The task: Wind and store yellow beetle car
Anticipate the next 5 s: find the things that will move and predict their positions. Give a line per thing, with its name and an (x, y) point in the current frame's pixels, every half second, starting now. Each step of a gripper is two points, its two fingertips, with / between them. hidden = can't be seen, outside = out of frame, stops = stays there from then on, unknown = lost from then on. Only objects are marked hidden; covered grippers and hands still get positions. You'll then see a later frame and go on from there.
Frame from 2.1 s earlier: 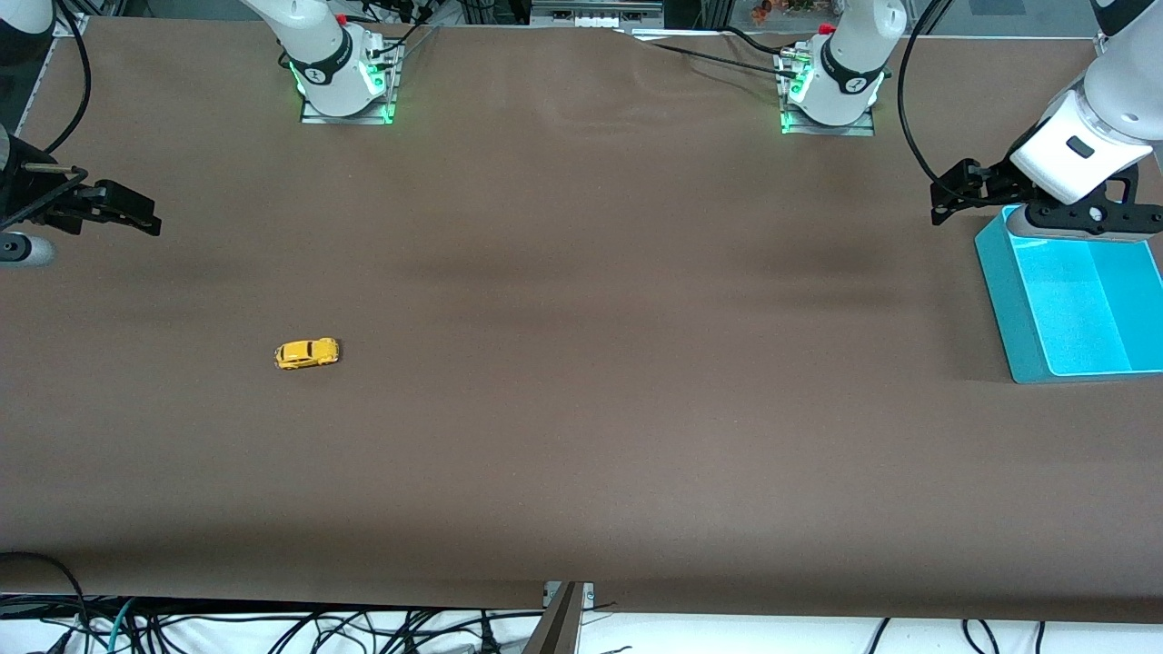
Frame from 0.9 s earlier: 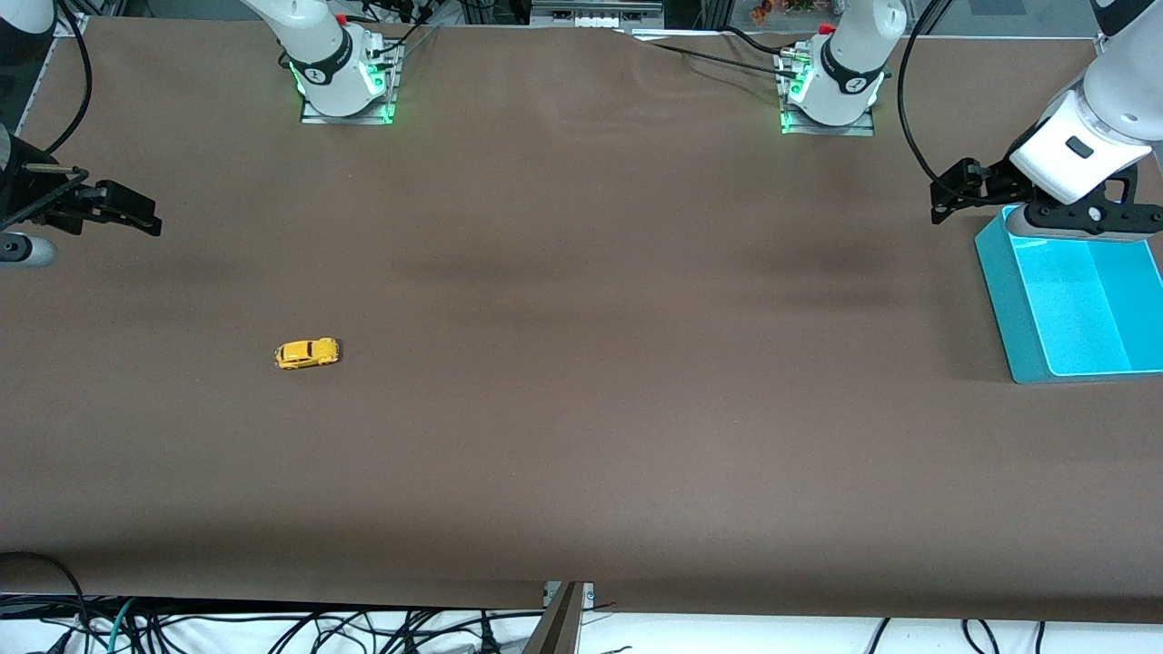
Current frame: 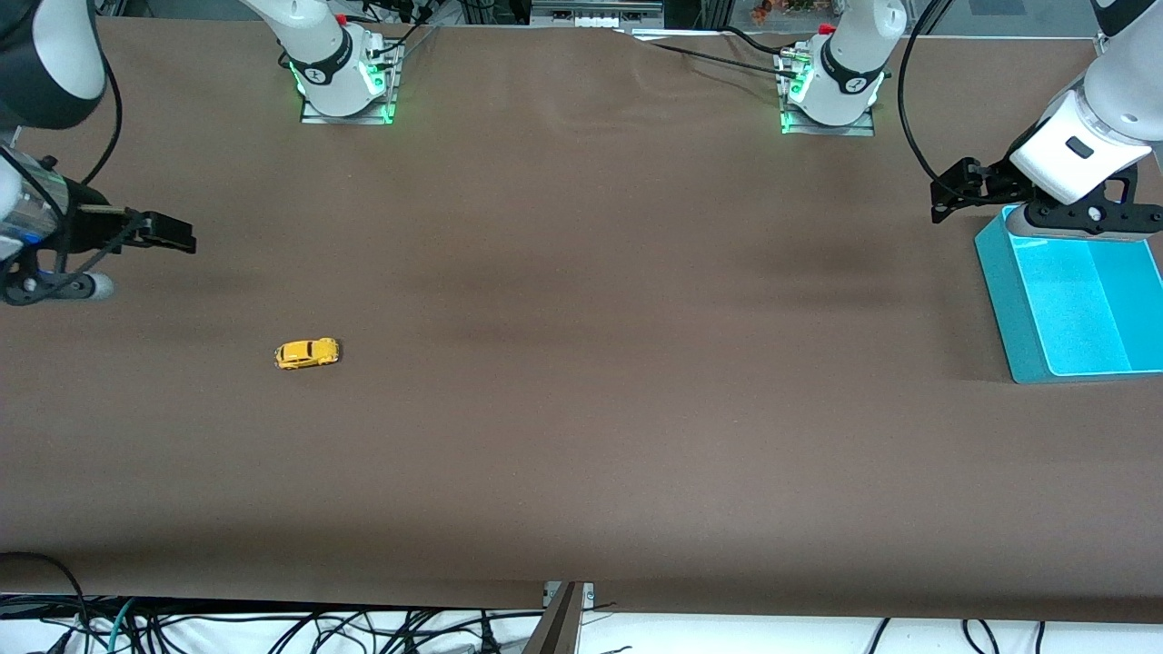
yellow beetle toy car: (307, 352) (307, 352) (307, 352) (307, 352) (307, 352) (307, 352) (308, 352) (298, 353) (277, 355) (271, 355) (264, 356)
robot's right gripper: (121, 246)/(189, 246) (153, 264)/(214, 243) (189, 335)/(223, 288) (232, 367)/(248, 316) (269, 371)/(275, 323) (294, 373)/(296, 327) (299, 365)/(298, 344) (298, 362)/(299, 342) (248, 365)/(249, 344) (205, 367)/(208, 347) (216, 374)/(219, 336)

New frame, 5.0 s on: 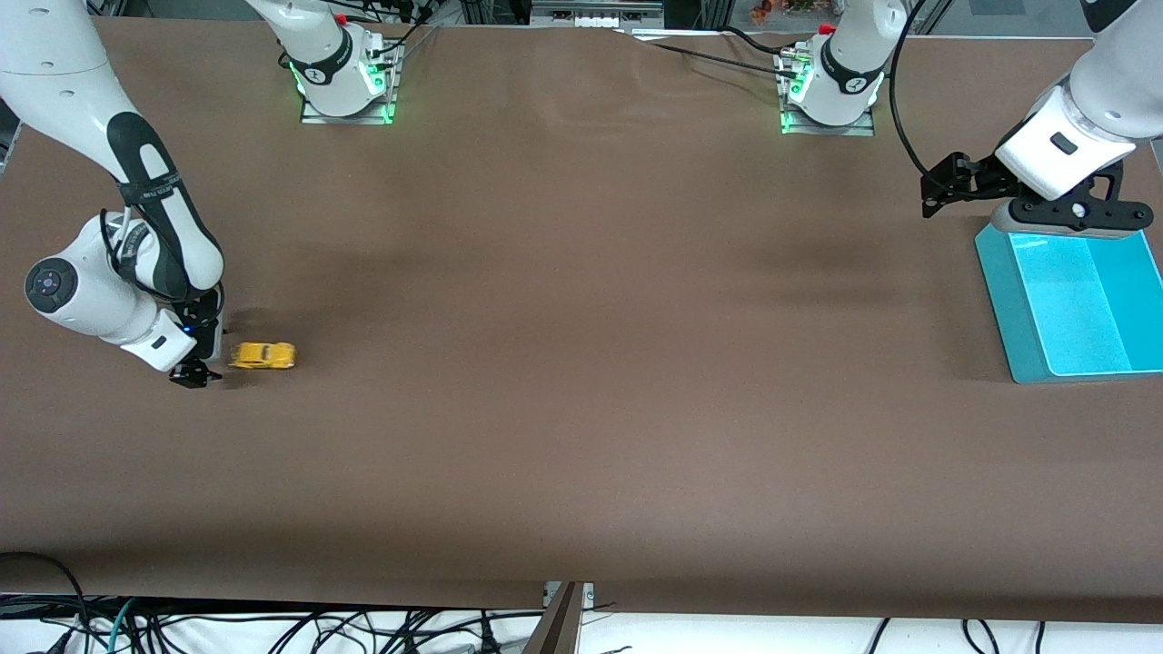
yellow beetle toy car: (264, 356) (487, 356) (729, 356) (871, 356) (934, 356) (974, 356) stops
robot's left gripper: (927, 213)/(1000, 219) (919, 211)/(992, 218) (914, 210)/(988, 216) (921, 210)/(995, 216) (921, 208)/(994, 214) (920, 215)/(991, 220) (985, 242)/(1048, 257) (1015, 278)/(1067, 315) (994, 323)/(1028, 368) (974, 329)/(997, 373) (975, 336)/(994, 377)
robot's right gripper: (216, 375)/(219, 336) (210, 386)/(215, 342) (183, 405)/(205, 356) (185, 391)/(224, 350) (194, 356)/(247, 336) (161, 284)/(223, 272) (115, 267)/(184, 256) (45, 239)/(127, 233) (50, 235)/(127, 231) (61, 232)/(136, 230) (66, 234)/(141, 232)

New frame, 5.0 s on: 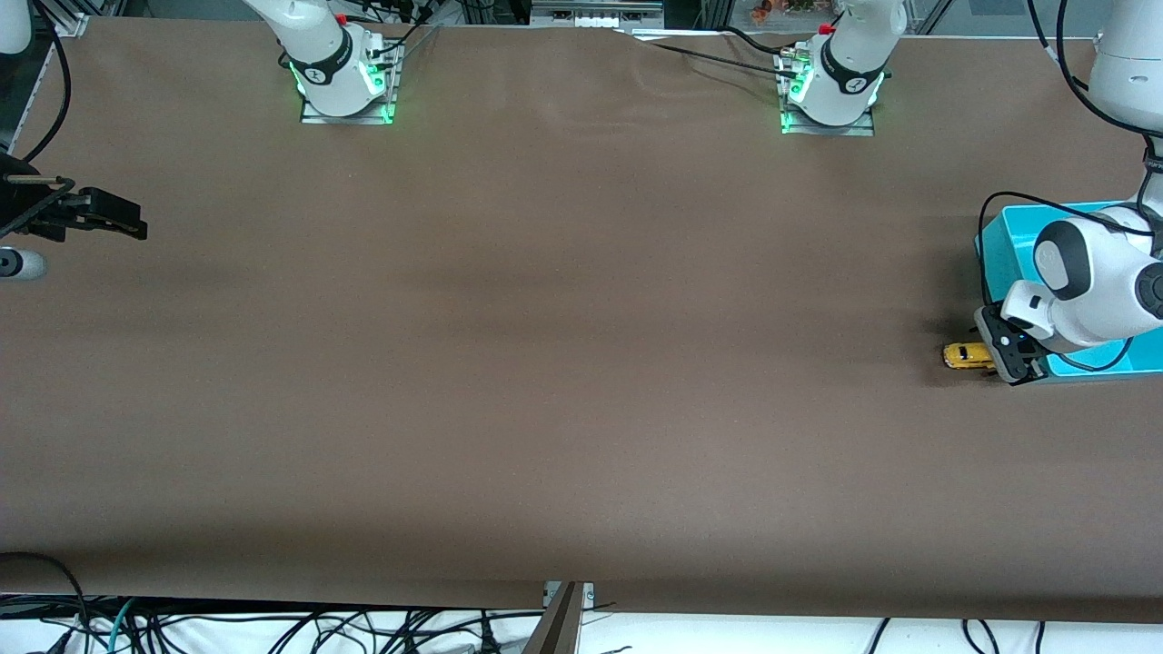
yellow beetle toy car: (974, 356) (977, 362) (987, 345) (1036, 318) (1064, 304) stops
robot's left gripper: (975, 336)/(994, 377) (979, 352)/(988, 374) (993, 339)/(1001, 363) (1041, 304)/(1048, 331) (1134, 274)/(1140, 300) (1099, 285)/(1106, 307) (1080, 289)/(1090, 322) (1130, 276)/(1149, 328) (1100, 270)/(1131, 327) (1029, 254)/(1080, 306) (1001, 240)/(1071, 269)

